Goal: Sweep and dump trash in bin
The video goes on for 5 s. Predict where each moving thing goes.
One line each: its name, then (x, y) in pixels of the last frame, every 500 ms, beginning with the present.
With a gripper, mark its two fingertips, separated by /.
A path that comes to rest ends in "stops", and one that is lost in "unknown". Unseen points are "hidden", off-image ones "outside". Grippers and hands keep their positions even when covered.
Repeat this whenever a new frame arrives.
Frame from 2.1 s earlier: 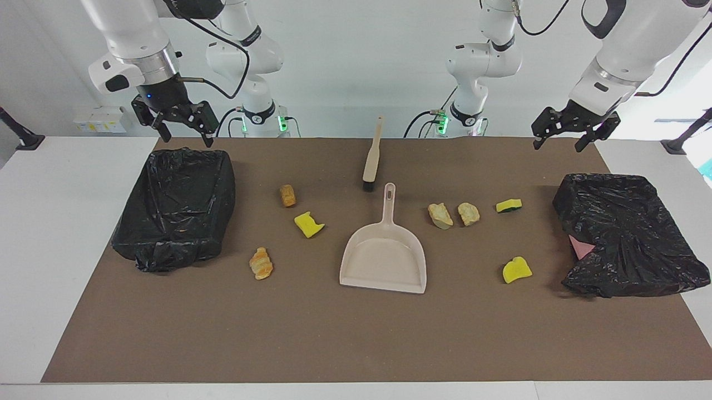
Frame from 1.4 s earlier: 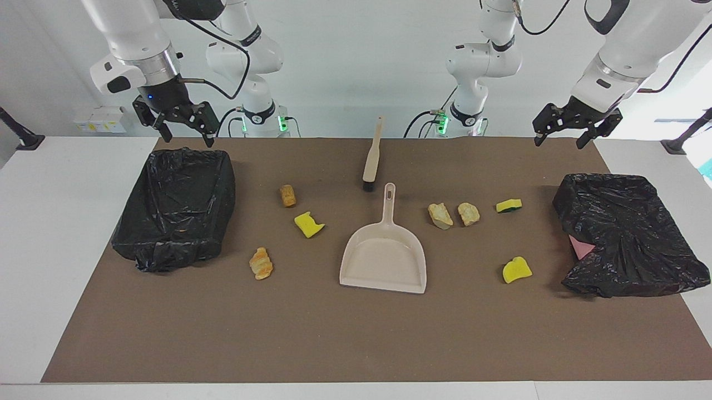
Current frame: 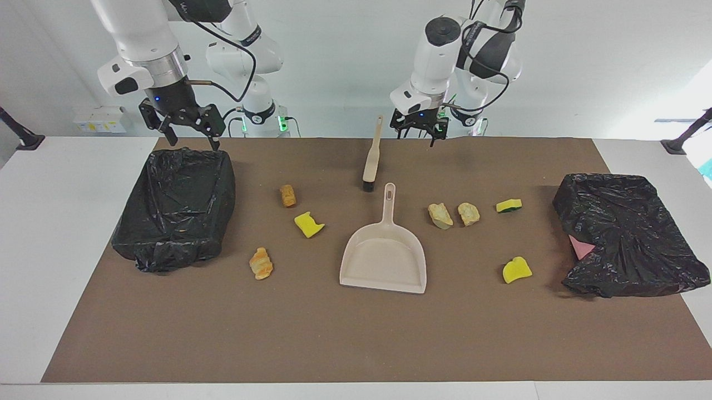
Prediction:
beige dustpan: (384, 253) (384, 253) (384, 253) (384, 253) (384, 253) (384, 253) (389, 254) (383, 254) (366, 245) (350, 230) (338, 221)
beige hand brush: (372, 160) (372, 160) (372, 160) hidden hidden hidden hidden hidden (408, 181) (450, 192) (503, 190)
robot's left gripper: (399, 138)/(429, 145) (370, 143)/(396, 150) (360, 138)/(384, 145) (366, 140)/(378, 144) (378, 142)/(385, 143) (380, 143)/(387, 144) (382, 145)/(389, 146) (387, 148)/(394, 149) (401, 159)/(408, 159) (435, 170)/(443, 169) (484, 169)/(492, 166)
robot's right gripper: (177, 144)/(216, 148) (247, 172)/(284, 177) (313, 196)/(347, 201) (351, 205)/(383, 210) (367, 213)/(397, 217) (372, 214)/(397, 217) (388, 214)/(398, 215) (375, 215)/(386, 214) (325, 206)/(335, 201) (305, 204)/(312, 195) (293, 213)/(296, 203)

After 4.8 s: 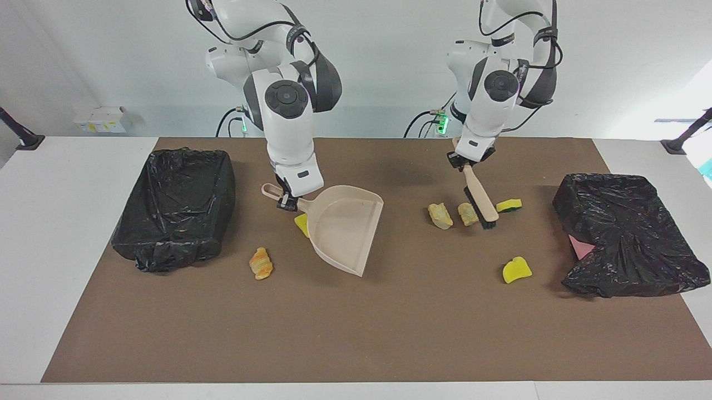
beige dustpan: (340, 224) (336, 218) (338, 217) (338, 217) (354, 220) (366, 223) stops
beige hand brush: (477, 194) (533, 185) (532, 184) (488, 194) (481, 204) (487, 221) (532, 257) (529, 252) (512, 237) (483, 221) (439, 211)
pale oblong pastry piece: (441, 216) (441, 216) (441, 216) (441, 216) (433, 216) (427, 216) (427, 216) (427, 216) (427, 216) (427, 216) (406, 213)
pale round pastry piece: (468, 213) (468, 213) (468, 213) (468, 213) (455, 216) (444, 218) (444, 218) (444, 218) (444, 218) (444, 218) (417, 215)
yellow-green sponge piece: (508, 206) (508, 206) (508, 206) (485, 223) (467, 232) (455, 240) (460, 245) (461, 246) (461, 246) (456, 246) (424, 246)
rounded yellow sponge piece: (516, 269) (516, 269) (516, 269) (516, 269) (516, 269) (516, 269) (516, 269) (507, 260) (495, 248) (471, 236) (431, 231)
robot's left gripper: (460, 170)/(468, 168) (507, 166)/(514, 162) (509, 165)/(516, 161) (468, 173)/(475, 171) (448, 180)/(455, 179) (473, 193)/(480, 193) (522, 227)/(531, 228) (529, 237)/(538, 239) (511, 212)/(519, 213) (472, 193)/(480, 194) (424, 190)/(431, 190)
robot's right gripper: (294, 209)/(298, 200) (292, 214)/(293, 204) (295, 214)/(296, 204) (295, 214)/(296, 204) (315, 220)/(315, 211) (328, 221)/(328, 212) stops

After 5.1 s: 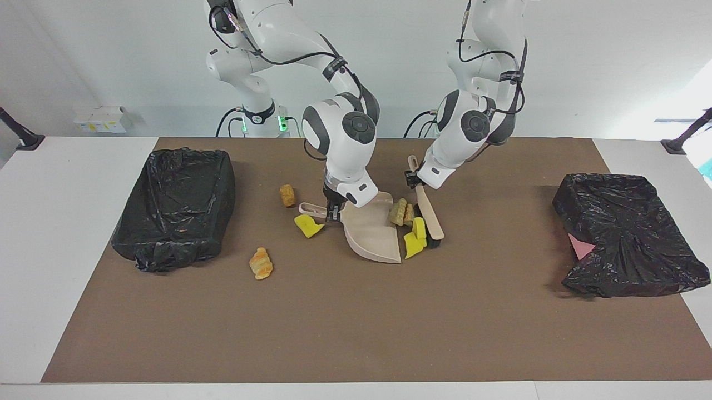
beige dustpan: (367, 226) (367, 226) (366, 227) (363, 229) (362, 230) (361, 232) (356, 234) (353, 235) (346, 234) (322, 232) (282, 222)
beige hand brush: (426, 209) (400, 206) (401, 207) (416, 208) (412, 205) (397, 203) (392, 200) (408, 205) (402, 199) (394, 188) (387, 173)
pale oblong pastry piece: (398, 212) (371, 218) (359, 221) (357, 223) (356, 224) (354, 225) (349, 227) (346, 228) (339, 226) (315, 225) (276, 220)
pale round pastry piece: (408, 214) (384, 214) (375, 215) (374, 217) (373, 217) (371, 218) (367, 220) (365, 222) (359, 220) (335, 217) (295, 207)
yellow-green sponge piece: (413, 246) (392, 249) (381, 252) (379, 254) (377, 254) (372, 255) (365, 256) (361, 259) (353, 259) (329, 257) (288, 248)
rounded yellow sponge piece: (419, 230) (391, 230) (387, 233) (394, 237) (390, 237) (380, 237) (374, 238) (388, 242) (382, 241) (361, 234) (318, 220)
robot's left gripper: (411, 188)/(418, 187) (377, 179)/(384, 180) (384, 184)/(391, 184) (399, 186)/(406, 185) (401, 186)/(408, 185) (386, 180)/(393, 181) (385, 179)/(392, 180) (397, 182)/(404, 182) (391, 178)/(398, 178) (380, 165)/(387, 164) (375, 154)/(381, 153)
robot's right gripper: (329, 221)/(329, 212) (329, 221)/(329, 212) (328, 222)/(328, 213) (325, 224)/(326, 215) (325, 224)/(326, 215) (323, 225)/(324, 216) (317, 227)/(318, 218) (311, 228)/(313, 219) (305, 228)/(307, 219) (275, 232)/(277, 222) (235, 234)/(237, 223)

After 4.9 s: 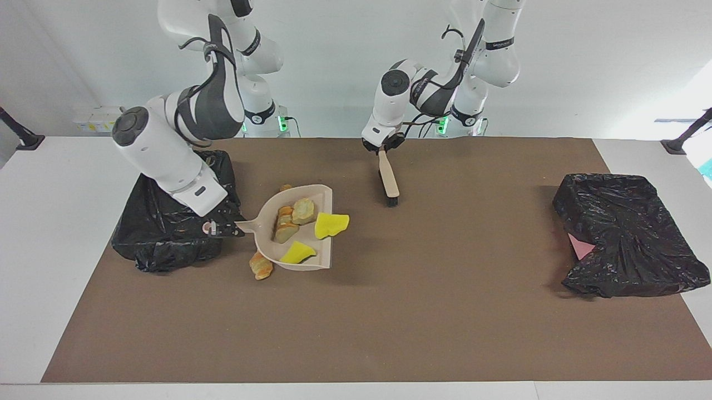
beige dustpan: (290, 227) (241, 200) (192, 184) (154, 183) (145, 186) (155, 184) (166, 178) (163, 169) (157, 154) (151, 140) (161, 137)
pale oblong pastry piece: (285, 223) (233, 204) (182, 186) (144, 184) (137, 186) (146, 180) (169, 173) (190, 169) (193, 170) (187, 174) (184, 174)
pale round pastry piece: (304, 211) (250, 185) (199, 169) (163, 169) (158, 173) (170, 171) (193, 168) (209, 164) stops
yellow-green sponge piece: (297, 253) (243, 223) (191, 204) (153, 202) (145, 205) (154, 202) (171, 196) (174, 186) (168, 174) (156, 162) (181, 168)
rounded yellow sponge piece: (330, 224) (259, 199) (205, 185) (167, 186) (161, 192) (170, 191) (190, 190) (199, 190) stops
robot's left gripper: (375, 155)/(382, 154) (374, 163)/(392, 160) (395, 185)/(422, 182) (450, 198)/(479, 197) (509, 185)/(541, 188) (534, 169)/(569, 171) (542, 165)/(578, 165) (548, 162)/(585, 162) stops
robot's right gripper: (242, 234)/(244, 224) (196, 219)/(198, 209) (145, 197)/(146, 187) (95, 192)/(96, 182) (95, 197)/(96, 188) (101, 186)/(104, 176) (116, 164)/(118, 155) (120, 150)/(122, 140) (120, 124)/(123, 114) (117, 104)/(123, 96) (140, 100)/(146, 93)

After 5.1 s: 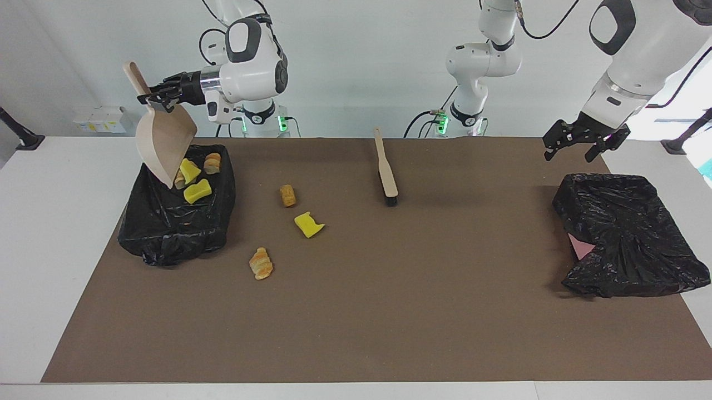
beige dustpan: (164, 137) (157, 141) (175, 181) (216, 227) (278, 261) (329, 273) (374, 273) (393, 272) stops
robot's right gripper: (140, 100)/(146, 93) (118, 91)/(125, 84) (124, 138)/(133, 130) (176, 184)/(188, 178) (257, 211)/(270, 209) (323, 221)/(334, 220) (370, 226)/(381, 226) (384, 226)/(394, 226) (388, 229)/(398, 229) (385, 226)/(404, 225) (380, 174)/(411, 173)

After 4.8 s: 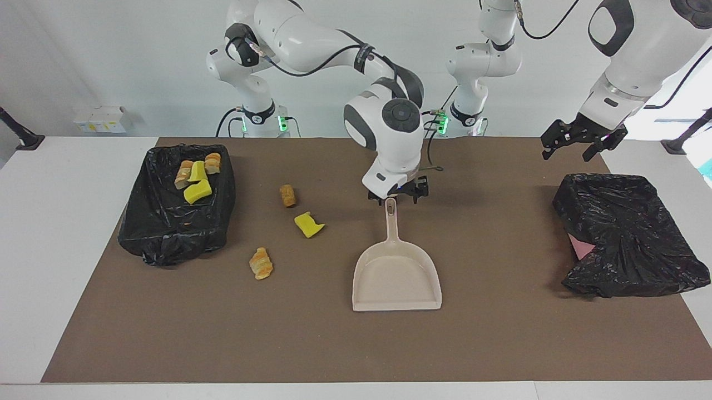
beige dustpan: (396, 273) (396, 273) (396, 273) (396, 273) (396, 273) (392, 274) (389, 277) (409, 279) (429, 264) (430, 244) (418, 228)
beige hand brush: hidden (386, 173) (386, 173) (386, 173) (383, 169) (365, 161) (319, 154) (284, 160) (278, 167) (287, 185) (301, 206)
small brown bread roll: (287, 196) (287, 196) (287, 196) (287, 196) (287, 196) (287, 196) (287, 196) (287, 196) (287, 196) (297, 205) (313, 218)
notched yellow sponge piece: (308, 224) (308, 224) (308, 224) (308, 224) (308, 224) (308, 224) (308, 224) (308, 224) (308, 224) (312, 230) (319, 239)
robot's left gripper: (548, 157)/(585, 157) (523, 167)/(561, 170) (472, 188)/(507, 194) (416, 209)/(448, 216) (384, 216)/(415, 222) (380, 220)/(402, 224) (390, 225)/(401, 227) (416, 228)/(428, 231) (453, 213)/(464, 217) (471, 195)/(480, 203) (469, 201)/(474, 210)
robot's right gripper: (382, 203)/(413, 202) (378, 148)/(406, 145) (368, 142)/(393, 138) (370, 143)/(390, 140) (376, 143)/(383, 143) (365, 132)/(372, 133) (327, 122)/(334, 125) (301, 130)/(308, 134) (297, 134)/(303, 138) (307, 155)/(314, 159) (316, 173)/(323, 176)

